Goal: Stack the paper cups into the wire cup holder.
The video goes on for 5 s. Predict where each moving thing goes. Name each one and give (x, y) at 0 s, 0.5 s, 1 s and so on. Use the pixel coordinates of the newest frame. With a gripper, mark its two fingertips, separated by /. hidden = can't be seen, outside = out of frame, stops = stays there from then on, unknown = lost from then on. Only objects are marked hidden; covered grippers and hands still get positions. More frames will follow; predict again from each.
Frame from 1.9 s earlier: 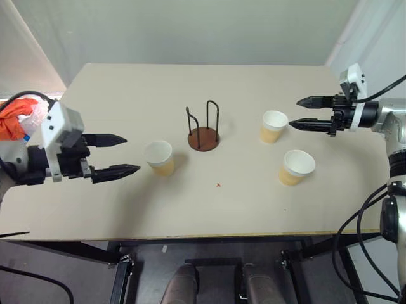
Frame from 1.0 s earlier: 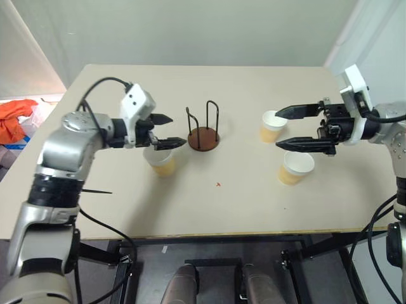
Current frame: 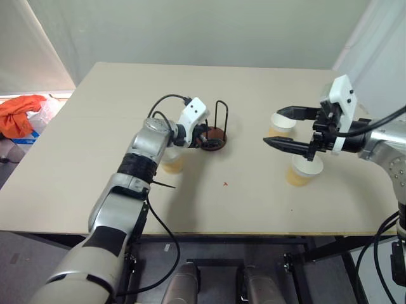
wire cup holder with wooden base: (211, 129) (221, 131) (230, 154) (232, 171) (230, 176) (229, 177) (227, 177) (225, 177) (222, 177) stops
yellow and white paper cup: (304, 169) (306, 170) (307, 170) (307, 170) (307, 170) (307, 170) (300, 153) (289, 125) (249, 132) (235, 142) (223, 167)
yellow and white paper cup: (168, 157) (170, 157) (171, 156) (171, 156) (171, 156) (171, 156) (167, 157) (164, 159) (162, 159) stops
left gripper: (210, 129)/(222, 143) (224, 134)/(226, 138) (231, 158)/(231, 160) (232, 178)/(231, 181) (217, 163)/(216, 182) (193, 145)/(192, 179) (186, 133)/(185, 172) (186, 129)/(186, 170) (160, 137)/(163, 175) (153, 141)/(157, 179) (152, 119)/(162, 155)
right gripper: (276, 112)/(263, 139) (281, 118)/(267, 145) (287, 136)/(282, 166) (284, 143)/(282, 174) (297, 146)/(293, 175) (307, 153)/(303, 180) (303, 146)/(295, 168) (300, 125)/(283, 140) (259, 131)/(246, 146) (245, 139)/(235, 157) (234, 121)/(236, 149)

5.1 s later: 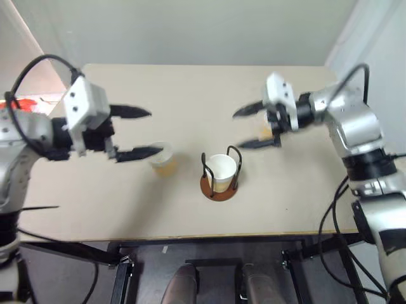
yellow and white paper cup: (273, 127) (273, 127) (272, 127) (256, 128) (220, 140) (216, 156) (213, 168) (213, 168) (216, 168) (220, 168) (224, 169)
yellow and white paper cup: (160, 159) (158, 160) (157, 160) (157, 160) (155, 160) (154, 160) (153, 160) (153, 160) (158, 146) (165, 128) (194, 136)
left gripper: (152, 114)/(164, 149) (163, 104)/(177, 137) (163, 101)/(178, 132) (158, 109)/(170, 142) (144, 139)/(145, 177) (135, 141)/(138, 177) (133, 148)/(135, 182) (155, 153)/(152, 183) (161, 146)/(162, 166) (164, 134)/(169, 141) (190, 141)/(194, 150)
right gripper: (232, 116)/(237, 146) (261, 115)/(253, 136) (269, 120)/(260, 132) (255, 125)/(250, 132) (224, 137)/(222, 150) (219, 136)/(223, 159) (208, 110)/(211, 141) (201, 105)/(199, 137) (221, 110)/(217, 141) (248, 117)/(243, 146) (280, 140)/(272, 168)

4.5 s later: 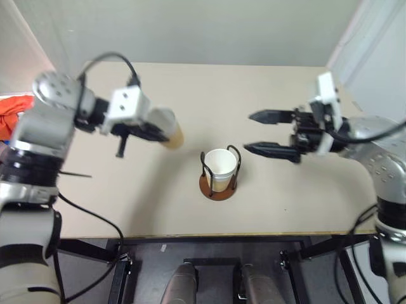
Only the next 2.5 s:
yellow and white paper cup: (165, 128) (194, 136) (223, 143) (223, 154) (223, 167) (219, 165)
left gripper: (164, 134)/(169, 141) (190, 141)/(194, 150) (217, 148)/(219, 159) (195, 141)/(193, 161) (167, 131)/(160, 161) (112, 161)/(122, 183)
right gripper: (248, 117)/(243, 146) (280, 140)/(272, 168) (313, 162)/(301, 191) (306, 153)/(296, 181) (298, 143)/(292, 170) (285, 134)/(284, 156)

